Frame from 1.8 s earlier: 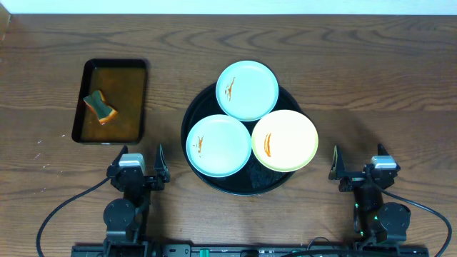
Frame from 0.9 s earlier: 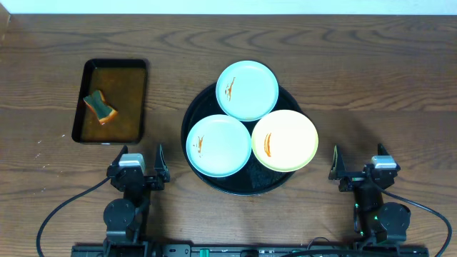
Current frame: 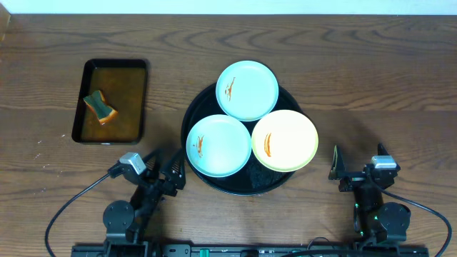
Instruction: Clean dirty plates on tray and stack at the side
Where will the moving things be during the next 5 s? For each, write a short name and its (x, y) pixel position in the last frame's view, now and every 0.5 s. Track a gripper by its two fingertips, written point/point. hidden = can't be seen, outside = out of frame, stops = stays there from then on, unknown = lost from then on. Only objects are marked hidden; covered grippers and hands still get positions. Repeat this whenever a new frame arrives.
green and orange sponge: (101, 107) hidden hidden (101, 107) (101, 107) (101, 107) (92, 90) (78, 62) (94, 66) (98, 62) (94, 50)
robot's left gripper: (160, 148)/(181, 150) (153, 141)/(176, 145) (104, 112)/(135, 100) (77, 98)/(102, 83) (90, 105)/(109, 93) (91, 111)/(106, 103) (97, 107)/(98, 106) (66, 52)/(68, 51) (95, 79)/(96, 79) (70, 12)/(72, 12) (106, 56)/(107, 56)

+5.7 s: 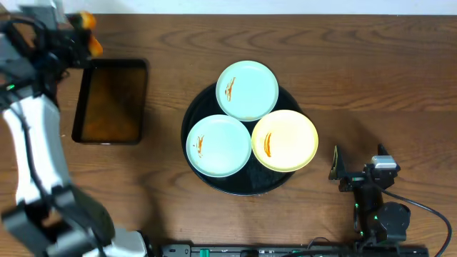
green and orange sponge: (89, 34) (90, 44) (92, 54) (93, 60) (96, 56) (86, 58) (88, 57) (84, 99) (103, 94) (107, 81) (89, 55)
robot's left gripper: (91, 37)/(93, 37) (82, 36)/(83, 36) (80, 68)/(81, 67) (95, 58)/(94, 57) (100, 57)/(99, 55) (88, 60)/(87, 58) (92, 58)/(90, 57) (78, 102)/(77, 100) (96, 74)/(95, 73) (95, 42)/(95, 41) (96, 77)/(97, 76)

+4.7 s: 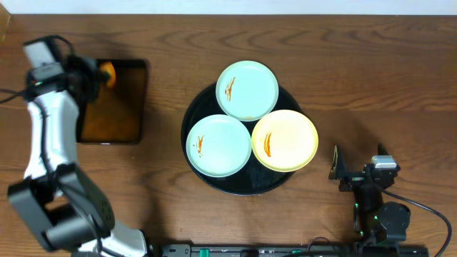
green and orange sponge: (105, 74) (79, 43) (109, 91) (98, 69) (87, 47) (90, 37) (157, 72) (212, 131) (221, 143) stops
robot's left gripper: (97, 75)/(98, 73) (68, 42)/(69, 41) (102, 83)/(104, 82) (72, 35)/(74, 34) (64, 29)/(66, 29) (113, 82)/(115, 82) (158, 68)/(160, 68) (220, 132)/(221, 132) (221, 143)/(228, 142) (205, 134)/(221, 132) (169, 122)/(196, 117)
robot's right gripper: (337, 146)/(377, 145) (337, 146)/(377, 145) (337, 146)/(377, 145) (337, 146)/(377, 145) (337, 146)/(377, 145) (337, 146)/(377, 145) (337, 146)/(377, 145) (337, 146)/(377, 145) (337, 146)/(377, 145) (337, 146)/(377, 145) (336, 147)/(380, 133)

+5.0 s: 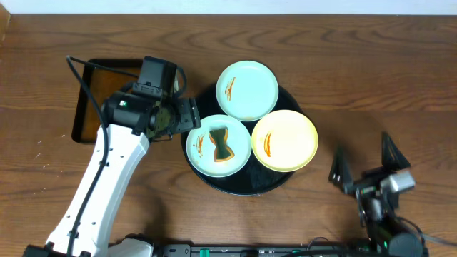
robot's left gripper: (169, 122)/(196, 117) (164, 125)/(192, 119) (163, 130)/(190, 124) (162, 130)/(190, 124) (162, 130)/(190, 125) (162, 130)/(190, 125) (162, 130)/(190, 125) (162, 130)/(190, 124) (181, 135)/(203, 129) (199, 140)/(221, 136) (208, 140)/(223, 137)
robot's right gripper: (336, 147)/(380, 133) (307, 115)/(331, 89) (254, 98)/(275, 102) (244, 109)/(275, 108) (243, 115)/(244, 115) (239, 128)/(246, 125) (242, 129)/(250, 126) (245, 131)/(245, 130) stops

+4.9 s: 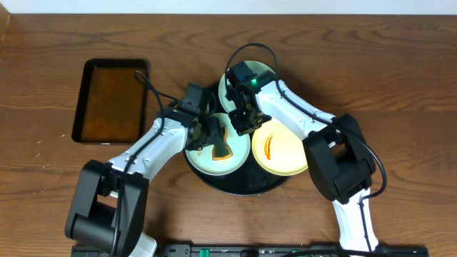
green and orange sponge: (220, 143) (222, 144) (222, 144) (222, 144) (222, 144) (222, 144) (223, 143) (198, 146) (202, 136) (202, 138) (204, 143)
robot's left gripper: (205, 139)/(222, 135) (212, 142)/(227, 140) (211, 140)/(227, 138) (214, 144)/(230, 143) (217, 143)/(228, 143) (218, 144)/(227, 144) (222, 142)/(223, 142) (195, 146)/(196, 145) (194, 134)/(196, 134) (207, 137)/(208, 137) (179, 136)/(181, 135)

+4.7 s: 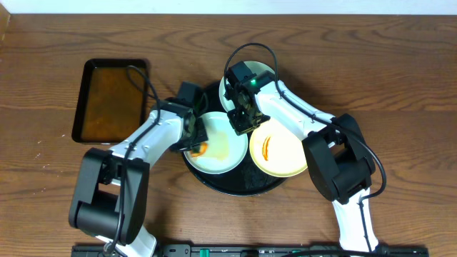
green and orange sponge: (198, 143) (208, 143) (215, 143) hidden hidden (152, 138) stops
light blue plate: (215, 143) (214, 142) (214, 142) (213, 143) (213, 142) (219, 131) (225, 106) (230, 97) (230, 97) (228, 105) (275, 97)
robot's left gripper: (191, 143)/(192, 142) (190, 129)/(191, 128) (211, 144)/(213, 144) (179, 141)/(180, 141) (152, 124)/(153, 124) (146, 132)/(147, 131) stops
robot's right gripper: (242, 129)/(242, 129) (241, 129)/(241, 129) (241, 129)/(241, 129) (240, 130)/(240, 130) (240, 130)/(240, 130) (246, 114)/(246, 114) (249, 89)/(249, 89) (251, 79)/(251, 79) (249, 82)/(249, 82) (234, 105)/(234, 105) (310, 80)/(310, 80)

